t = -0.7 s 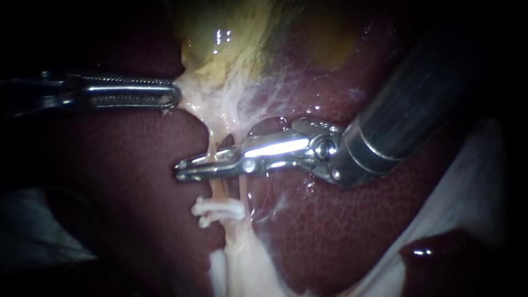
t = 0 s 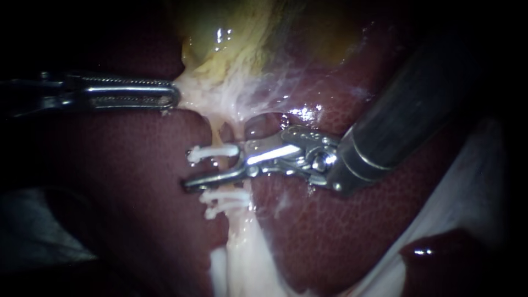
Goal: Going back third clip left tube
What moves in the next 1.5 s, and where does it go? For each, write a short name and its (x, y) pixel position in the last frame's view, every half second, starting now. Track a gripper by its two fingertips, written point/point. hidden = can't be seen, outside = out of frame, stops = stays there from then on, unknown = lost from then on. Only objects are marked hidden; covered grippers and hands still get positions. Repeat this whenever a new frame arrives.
right gripper: (189, 155)/(184, 186) (233, 161)/(224, 201) (265, 157)/(261, 201) (297, 153)/(298, 201)

